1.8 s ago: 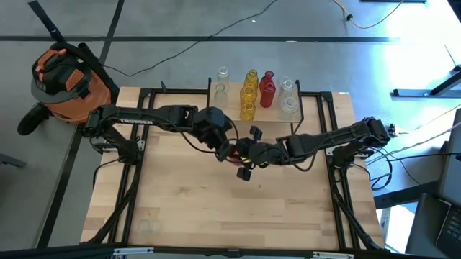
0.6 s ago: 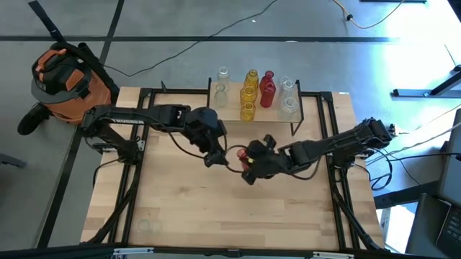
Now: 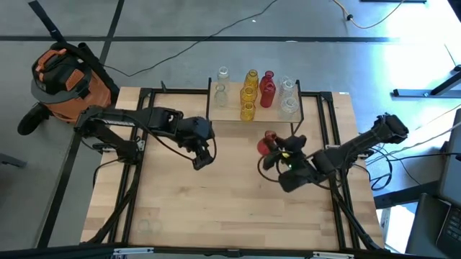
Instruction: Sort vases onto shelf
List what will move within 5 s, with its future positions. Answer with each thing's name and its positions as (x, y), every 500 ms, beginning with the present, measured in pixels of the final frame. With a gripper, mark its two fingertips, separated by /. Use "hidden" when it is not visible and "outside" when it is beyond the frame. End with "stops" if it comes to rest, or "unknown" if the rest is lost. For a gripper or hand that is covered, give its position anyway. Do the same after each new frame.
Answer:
red glass vase: (266, 144) (269, 122) (266, 117) (265, 113) stops
robot's left gripper: (209, 147)/(213, 159) (209, 147)/(213, 160) (209, 147)/(213, 160) (209, 146)/(213, 159) (209, 145)/(213, 159) (209, 145)/(213, 159) (209, 145)/(213, 159) (209, 146)/(213, 159) (209, 146)/(213, 159) (185, 158)/(187, 172) (154, 199)/(155, 215)
robot's right gripper: (267, 138)/(269, 137) (271, 117)/(274, 117) (264, 112)/(267, 111) (265, 106)/(268, 105) (263, 106)/(269, 105) (262, 107)/(269, 105) (260, 106)/(270, 103) (261, 104)/(272, 102) (261, 101)/(271, 99) (260, 113)/(261, 109) (245, 139)/(244, 135)

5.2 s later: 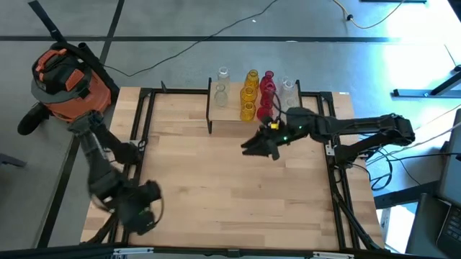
robot's left gripper: (146, 205)/(152, 219) (126, 214)/(138, 223) (137, 223)/(146, 230) (151, 222)/(155, 225) (187, 185)/(188, 185) (202, 132)/(203, 132) (215, 131)/(216, 132) (215, 134)/(215, 134) (215, 137)/(216, 138) (219, 139)/(220, 140) (218, 141)/(218, 145)
robot's right gripper: (243, 153)/(242, 148) (245, 169)/(243, 163) (247, 175)/(244, 168) (247, 175)/(244, 168) (247, 171)/(242, 164) (245, 166)/(240, 158) (236, 146)/(237, 133) (222, 142)/(223, 130) (218, 149)/(219, 137) (215, 148)/(216, 140) (216, 152)/(217, 145)

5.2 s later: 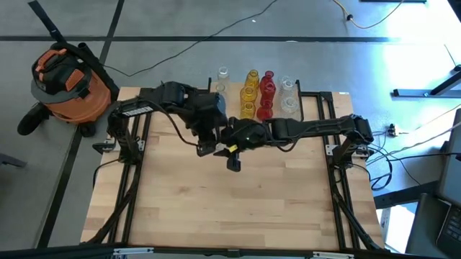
clear glass vase: hidden (230, 122) (225, 115) (221, 110) (221, 107) stops
robot's left gripper: (213, 141)/(214, 148) (179, 100)/(182, 108) (154, 84)/(158, 90) (164, 100)/(168, 106) (170, 106)/(174, 113) stops
robot's right gripper: (215, 150)/(215, 144) (215, 128)/(221, 123) (211, 108)/(217, 105) (216, 103)/(222, 101) (217, 100)/(223, 99) (216, 102)/(222, 100) (215, 101)/(222, 99) (214, 102)/(223, 99) (212, 98)/(224, 94) (213, 94)/(225, 90) (221, 99)/(234, 93)

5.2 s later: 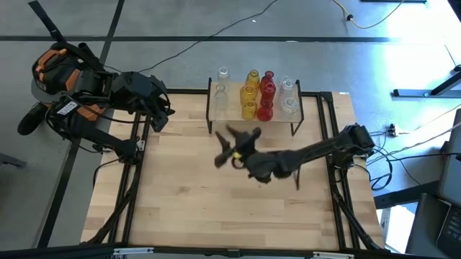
robot's left gripper: (170, 105)/(175, 112) (171, 107)/(175, 114) (171, 107)/(175, 115) (170, 105)/(174, 113) (172, 104)/(176, 111) (172, 107)/(175, 115) (172, 107)/(176, 114) (179, 103)/(180, 112) (199, 99)/(199, 107) (206, 112)/(205, 115) (193, 98)/(190, 102)
robot's right gripper: (219, 126)/(227, 121) (217, 120)/(217, 120) (218, 111)/(218, 111) (246, 130)/(246, 130) (255, 116)/(255, 116) (257, 113)/(257, 113) (257, 112)/(257, 112) (297, 105)/(297, 105) (308, 120)/(308, 120) (306, 136)/(306, 136) (327, 111)/(327, 111)

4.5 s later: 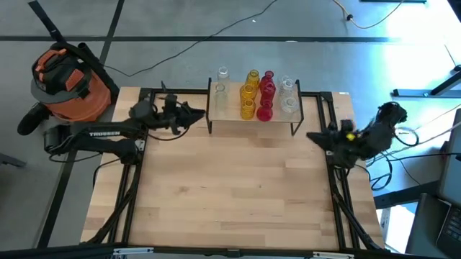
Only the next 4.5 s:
robot's left gripper: (206, 112)/(205, 115) (193, 98)/(190, 102) (174, 104)/(170, 107) (195, 147)/(194, 151) (185, 158)/(185, 164) (185, 163)/(184, 168) (185, 157)/(186, 163) stops
robot's right gripper: (306, 136)/(306, 136) (327, 111)/(327, 111) (329, 113)/(329, 113) (290, 135)/(290, 135) (288, 138)/(288, 138) stops

